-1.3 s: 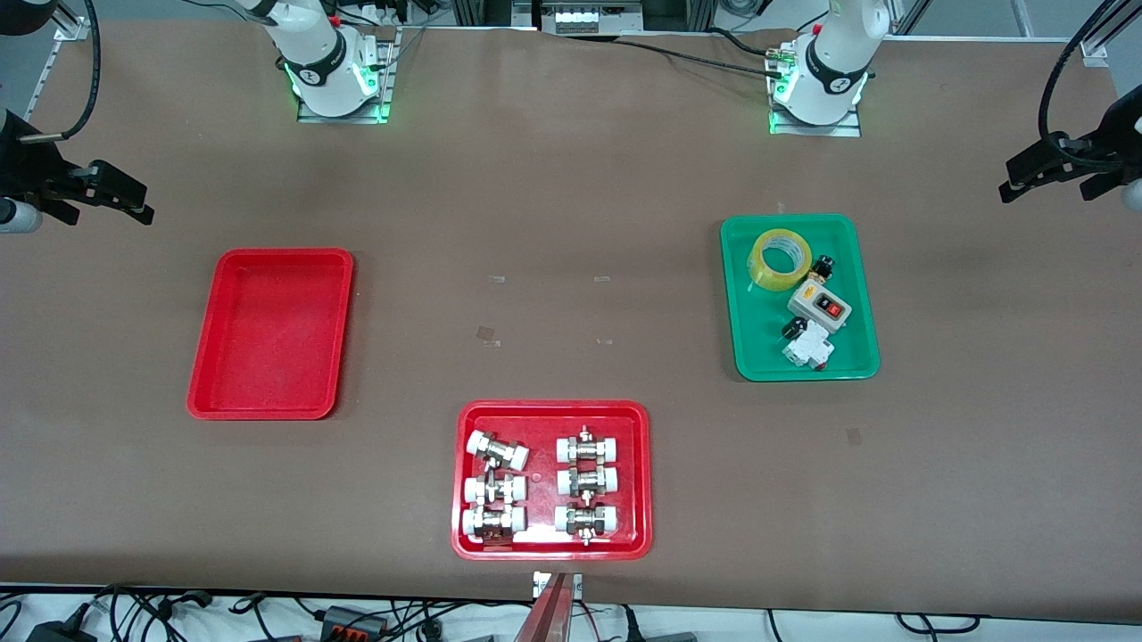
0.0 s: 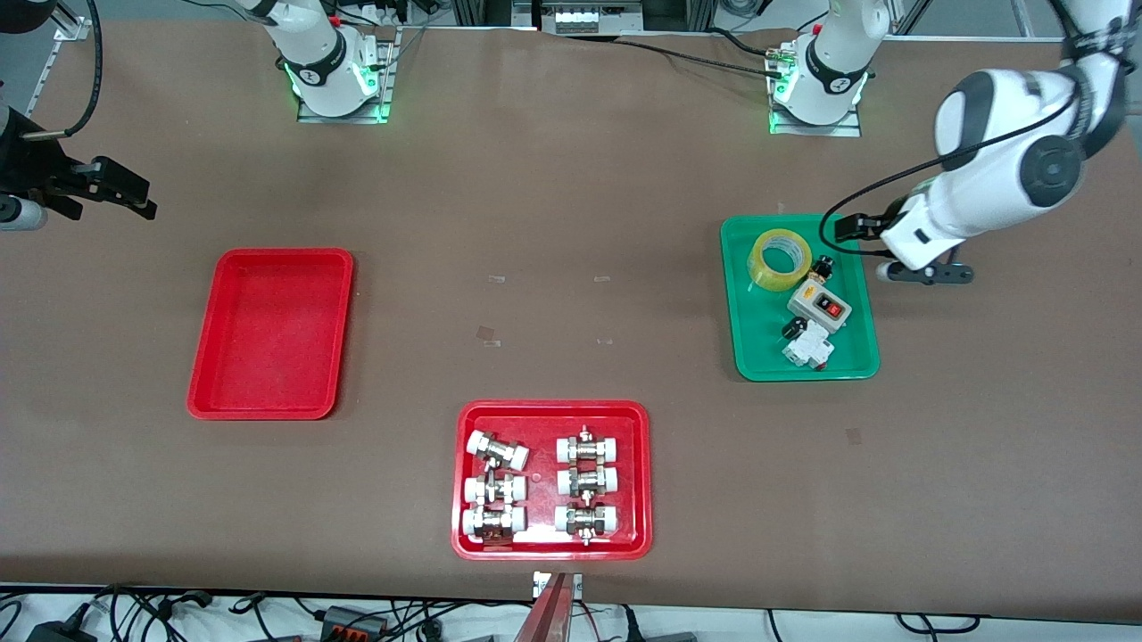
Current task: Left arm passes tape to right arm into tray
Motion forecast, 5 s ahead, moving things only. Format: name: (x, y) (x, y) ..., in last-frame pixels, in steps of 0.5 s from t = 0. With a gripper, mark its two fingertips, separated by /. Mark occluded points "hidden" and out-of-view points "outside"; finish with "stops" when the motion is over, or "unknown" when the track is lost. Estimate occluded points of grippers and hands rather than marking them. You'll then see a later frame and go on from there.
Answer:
yellow tape roll: (780, 259) (780, 259) (780, 259) (780, 259) (731, 251) (682, 242) (632, 234) (584, 222) (577, 225) stops
robot's left gripper: (839, 237)/(890, 239) (807, 251)/(853, 252) (783, 247)/(825, 246) (788, 246)/(809, 246) (797, 247)/(807, 247) (771, 255)/(782, 255) (658, 229)/(669, 227) (600, 215)/(612, 213) stops
robot's right gripper: (81, 213)/(150, 213) (78, 213)/(147, 213) (78, 213)/(147, 213) (78, 214)/(147, 214) (78, 214)/(147, 214) (79, 214)/(148, 214) (83, 215)/(151, 214) (117, 220)/(183, 216) (230, 254)/(281, 244) (359, 240)/(401, 213) (458, 244)/(496, 212)

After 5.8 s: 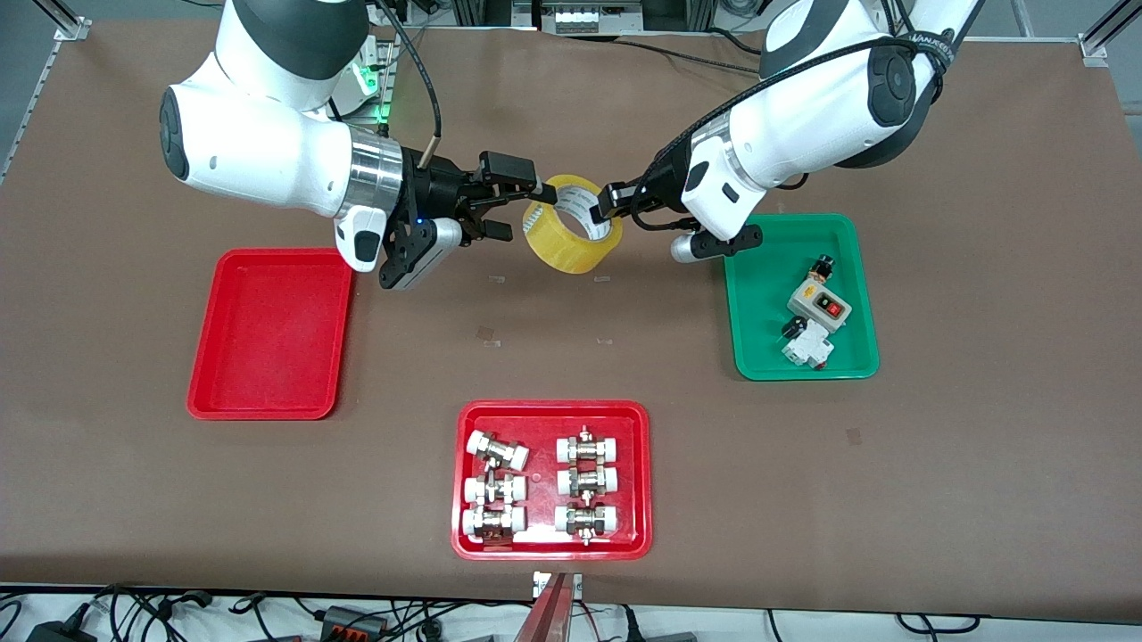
yellow tape roll: (573, 225) (573, 225) (573, 225) (573, 227) (573, 230) (564, 242) (488, 317) (348, 357) (323, 344) (298, 330) (275, 318)
robot's left gripper: (594, 217)/(606, 215) (594, 217)/(606, 215) (594, 217)/(606, 215) (594, 219)/(605, 217) (586, 219)/(616, 215) (689, 243)/(743, 230) (772, 275)/(827, 257) (868, 266)/(929, 255) (992, 229)/(1062, 227) (1021, 195)/(1095, 194) (1024, 176)/(1099, 175)
robot's right gripper: (512, 232)/(554, 198) (522, 235)/(563, 202) (525, 237)/(564, 206) (539, 232)/(564, 213) (539, 236)/(563, 217) (537, 241)/(561, 223) (460, 321)/(481, 316) (308, 348)/(320, 353) (250, 328)/(257, 331) (241, 315)/(249, 314) (251, 316)/(258, 315)

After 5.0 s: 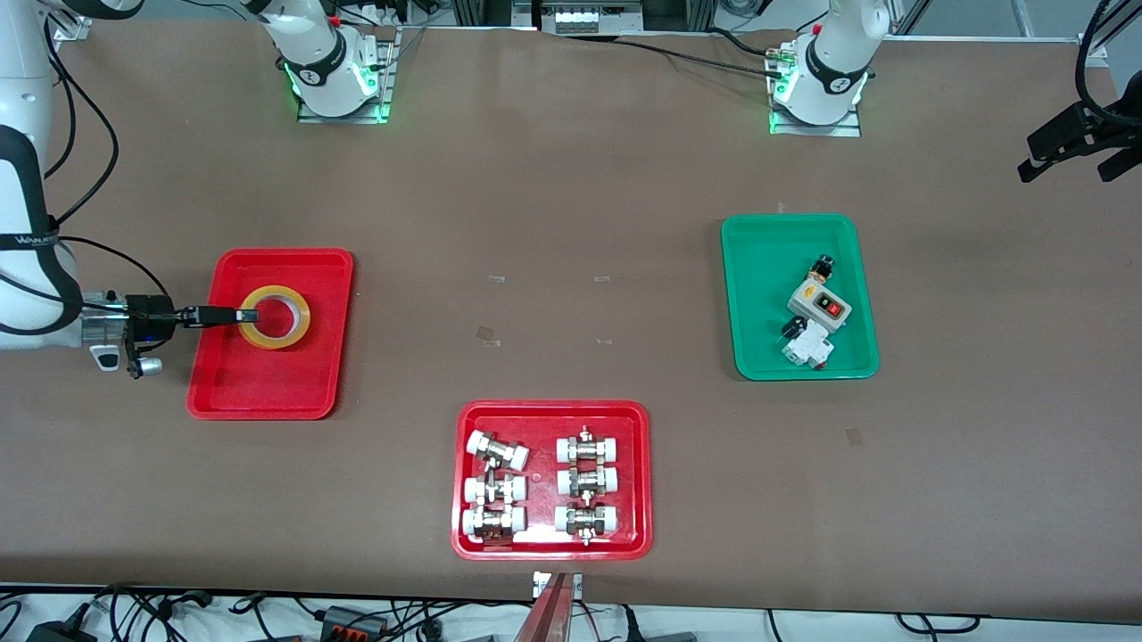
robot's left gripper: (1024, 176)/(1099, 175) (1026, 182)/(1102, 181) (1031, 176)/(1111, 174) (1030, 177)/(1109, 174) (1030, 177)/(1110, 174) (1030, 177)/(1109, 173) (1026, 180)/(1106, 176) (1029, 211)/(1108, 206) stops
robot's right gripper: (250, 316)/(257, 315) (247, 319)/(258, 316) (250, 327)/(268, 320) (244, 334)/(272, 322) (225, 341)/(260, 324) (181, 340)/(231, 330) (112, 292)/(177, 290) (52, 293)/(126, 294) (42, 293)/(116, 294) (72, 248)/(142, 250) (79, 236)/(148, 238)

